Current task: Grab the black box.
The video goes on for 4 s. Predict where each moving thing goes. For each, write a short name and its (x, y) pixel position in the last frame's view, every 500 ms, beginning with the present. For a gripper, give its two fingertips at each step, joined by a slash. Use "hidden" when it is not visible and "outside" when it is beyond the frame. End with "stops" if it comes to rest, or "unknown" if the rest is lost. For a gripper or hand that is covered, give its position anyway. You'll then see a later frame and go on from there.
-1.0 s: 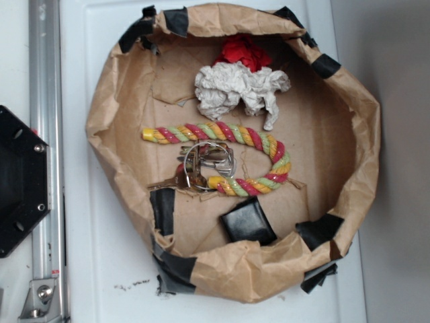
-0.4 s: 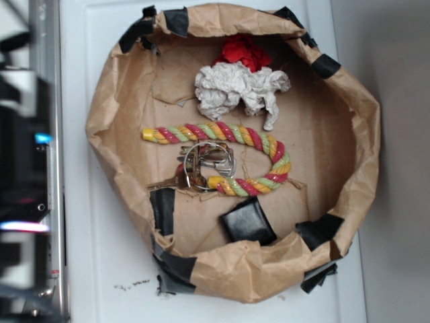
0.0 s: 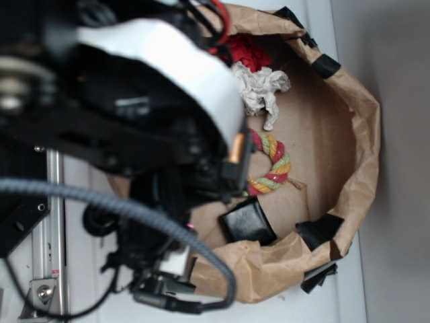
black robot gripper: (179, 219)/(222, 114) (191, 194)/(262, 109) (196, 205)/(272, 145) (206, 223)/(272, 171) (212, 227)/(274, 179) (217, 231)/(276, 187) (215, 239)/(279, 199) (229, 246)/(284, 209) (228, 244)/(282, 213)

